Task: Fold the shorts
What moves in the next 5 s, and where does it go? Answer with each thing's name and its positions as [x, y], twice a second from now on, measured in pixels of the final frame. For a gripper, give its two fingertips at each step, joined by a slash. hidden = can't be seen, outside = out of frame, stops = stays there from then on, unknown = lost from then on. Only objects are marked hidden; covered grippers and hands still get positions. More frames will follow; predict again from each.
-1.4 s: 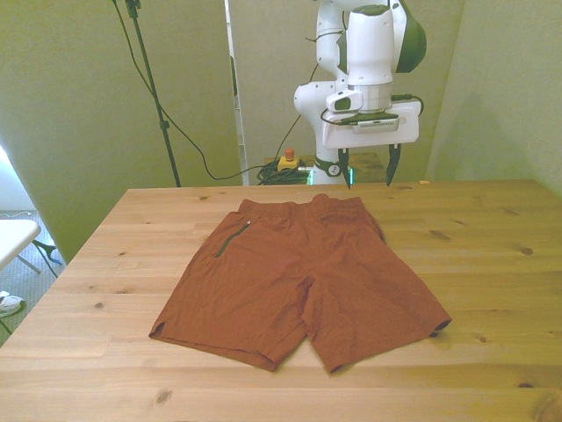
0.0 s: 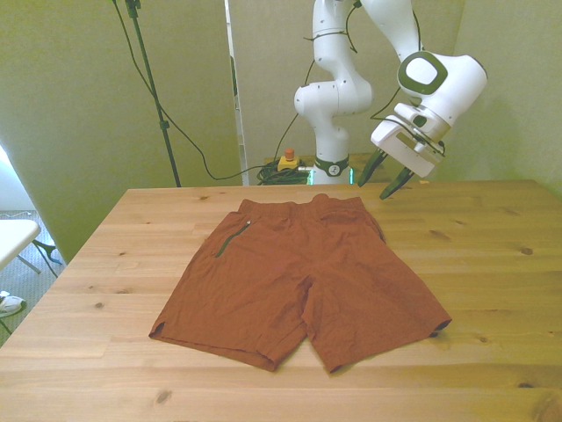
rust-orange shorts: [299, 285] [299, 285] [299, 285] [299, 285] [299, 285] [299, 283] [298, 280] [276, 278] [270, 280] stops
gripper: [363, 184]/[383, 195] [348, 190]/[367, 202] [339, 193]/[360, 205] [342, 199]/[357, 207] [346, 202]/[353, 206] [351, 190]/[351, 190] [313, 169]/[313, 169] [260, 171]/[260, 171] [238, 203]/[239, 204] [234, 178]/[251, 186] [349, 211]/[372, 224]

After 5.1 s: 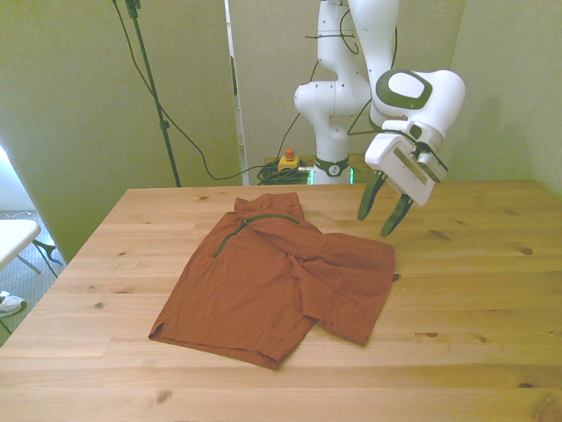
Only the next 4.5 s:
rust-orange shorts: [270, 280] [270, 280] [270, 280] [270, 280] [267, 280] [264, 280] [238, 283] [230, 287] stops
gripper: [361, 216]/[382, 231] [371, 228]/[390, 240] [341, 237]/[364, 251] [354, 245]/[368, 252] [360, 251]/[366, 254] [333, 236]/[334, 236] [205, 214]/[205, 214] [176, 259]/[178, 260] [152, 246]/[169, 256] [173, 208]/[216, 223]

